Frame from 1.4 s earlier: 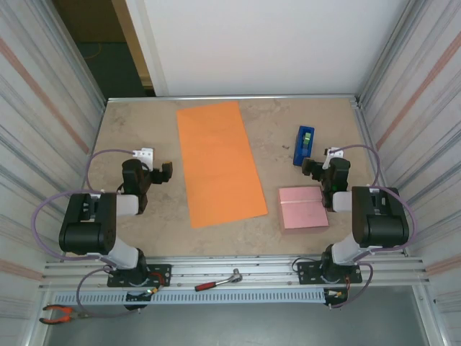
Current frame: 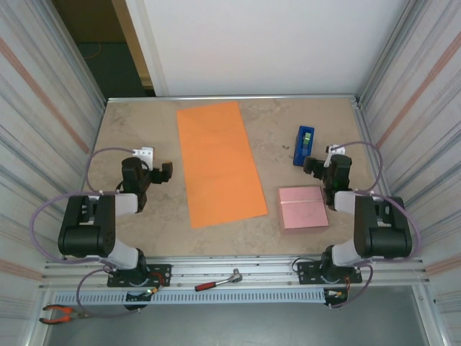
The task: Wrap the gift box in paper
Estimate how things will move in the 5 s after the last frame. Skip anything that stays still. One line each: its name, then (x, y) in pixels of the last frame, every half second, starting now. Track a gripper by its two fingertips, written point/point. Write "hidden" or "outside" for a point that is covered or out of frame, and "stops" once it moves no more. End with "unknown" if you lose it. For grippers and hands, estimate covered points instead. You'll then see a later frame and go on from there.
orange wrapping paper: (219, 165) (219, 165) (219, 165) (218, 165) (216, 165) (213, 166) (210, 166) (207, 166) (206, 163) (209, 163) (210, 163)
robot's left gripper: (144, 158)/(167, 160) (161, 136)/(184, 143) (182, 128)/(200, 132) (193, 142)/(209, 144) (185, 146)/(202, 144) (177, 165)/(194, 158) (180, 161)/(198, 155) (175, 157)/(193, 151) (175, 165)/(193, 158) (180, 172)/(197, 164) (193, 159)/(215, 159)
robot's right gripper: (315, 156)/(339, 160) (311, 128)/(332, 140) (236, 173)/(255, 177) (231, 185)/(248, 188) (238, 169)/(254, 175) (241, 150)/(257, 157) (237, 151)/(254, 157) (232, 171)/(250, 176) (239, 161)/(256, 167) (243, 155)/(260, 162) (249, 148)/(267, 155)

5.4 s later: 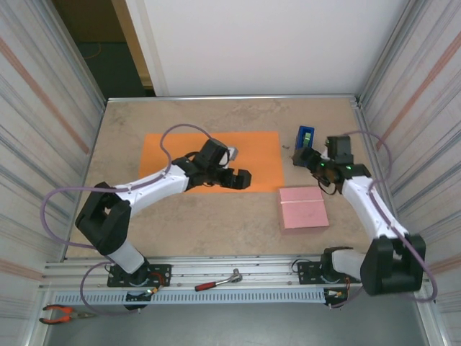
orange wrapping paper: (210, 163) (210, 163) (210, 163) (210, 163) (210, 163) (210, 161) (208, 158) (207, 156) (207, 156) (211, 160) (219, 169)
pink gift box: (303, 209) (303, 209) (301, 209) (297, 203) (276, 184) (251, 169) (230, 164) (218, 160) (218, 160) (220, 166) (226, 178)
robot's left gripper: (228, 176)/(249, 179) (261, 207)/(280, 208) (278, 210)/(294, 210) (278, 208)/(292, 208) (262, 190)/(276, 189) (216, 154)/(228, 147) (200, 156)/(211, 149) (184, 155)/(196, 146) (180, 160)/(192, 150) (180, 170)/(191, 159) (182, 182)/(192, 171)
robot's right gripper: (300, 156)/(318, 170) (317, 188)/(333, 207) (311, 195)/(325, 211) (309, 197)/(320, 207) (292, 174)/(304, 183) (244, 145)/(257, 153) (223, 144)/(240, 153) (245, 135)/(260, 145) (260, 154)/(264, 157) (267, 165)/(270, 167) (274, 183)/(277, 187)

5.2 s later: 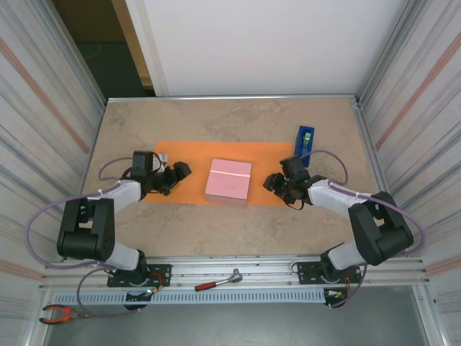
orange wrapping paper: (223, 173) (223, 173) (222, 173) (222, 173) (222, 172) (221, 173) (222, 174) (223, 174) (223, 174) (218, 175) (209, 177)
pink gift box: (228, 182) (228, 182) (226, 177) (224, 171) (222, 165) (221, 166) (222, 166) (224, 167) (224, 167) (218, 168) (209, 169)
robot's left gripper: (180, 181)/(192, 170) (197, 173)/(210, 168) (207, 182)/(218, 178) (208, 171)/(216, 167) (203, 165)/(212, 161) (202, 167)/(211, 163) (203, 168)/(212, 164) (196, 173)/(207, 167) (180, 184)/(192, 175) (172, 182)/(185, 172) (164, 184)/(179, 175)
robot's right gripper: (268, 182)/(280, 190) (247, 173)/(263, 181) (242, 177)/(254, 182) (240, 164)/(248, 168) (236, 158)/(243, 162) (234, 158)/(243, 163) (236, 159)/(244, 163) (233, 154)/(252, 165) (236, 132)/(256, 145) (245, 118)/(261, 134) (244, 103)/(258, 121)

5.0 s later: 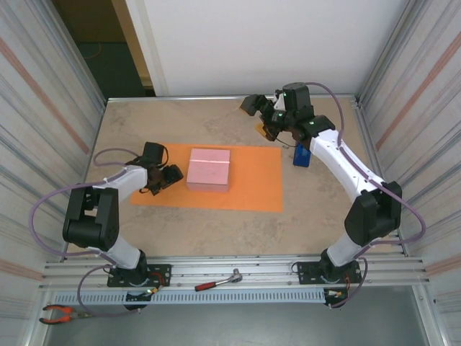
orange wrapping paper: (209, 177) (213, 177) (213, 177) (213, 177) (213, 177) (213, 177) (213, 176) (212, 175) (203, 174) (197, 173) (195, 173)
robot's left gripper: (163, 184)/(179, 175) (178, 171)/(195, 163) (181, 164)/(198, 157) (188, 165)/(205, 160) (191, 163)/(208, 158) (192, 165)/(208, 160) (193, 167)/(209, 162) (197, 158)/(213, 153) (206, 149)/(219, 144) (216, 144)/(230, 140) (224, 149)/(230, 147)
robot's right gripper: (244, 103)/(257, 122) (242, 110)/(257, 125) (268, 173)/(286, 186) (279, 190)/(294, 201) (278, 199)/(289, 205) (273, 196)/(282, 200) (262, 174)/(275, 182) (273, 174)/(281, 180) (253, 167)/(254, 167) (234, 169)/(234, 169) (229, 168)/(229, 168)

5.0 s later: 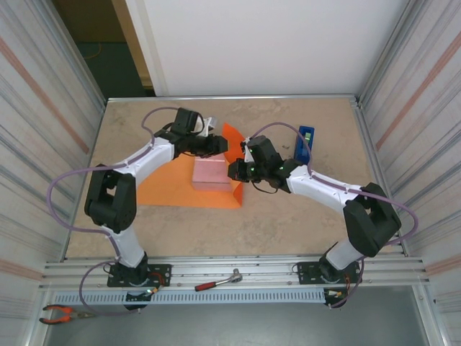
pink gift box: (214, 169) (213, 169) (213, 169) (210, 169) (210, 169) (211, 170) (213, 172) (219, 176) stops
robot's left gripper: (225, 149)/(230, 147) (213, 147)/(214, 147) (208, 156)/(208, 156) (196, 154)/(201, 153) (187, 152)/(199, 147) (193, 156)/(203, 153) (195, 160)/(201, 157) (201, 163)/(205, 161) (203, 162)/(207, 161) (203, 162)/(207, 161) (191, 158)/(207, 146)
robot's right gripper: (229, 168)/(229, 168) (233, 156)/(246, 161) (225, 154)/(229, 155) (218, 163)/(218, 163) (217, 162)/(217, 162) (217, 162)/(217, 162) (220, 147)/(238, 153) (229, 158)/(240, 162) (221, 158)/(229, 161) (218, 159)/(223, 161) (219, 159)/(223, 161)

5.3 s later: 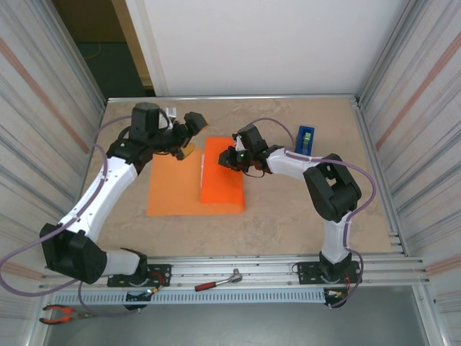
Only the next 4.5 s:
robot's left gripper: (197, 143)/(209, 124) (205, 117)/(217, 95) (206, 119)/(216, 94) (168, 147)/(177, 125) (150, 180)/(166, 163) (147, 193)/(166, 178) (149, 200)/(167, 186) (162, 189)/(181, 176) (151, 159)/(169, 146) (190, 170)/(208, 160)

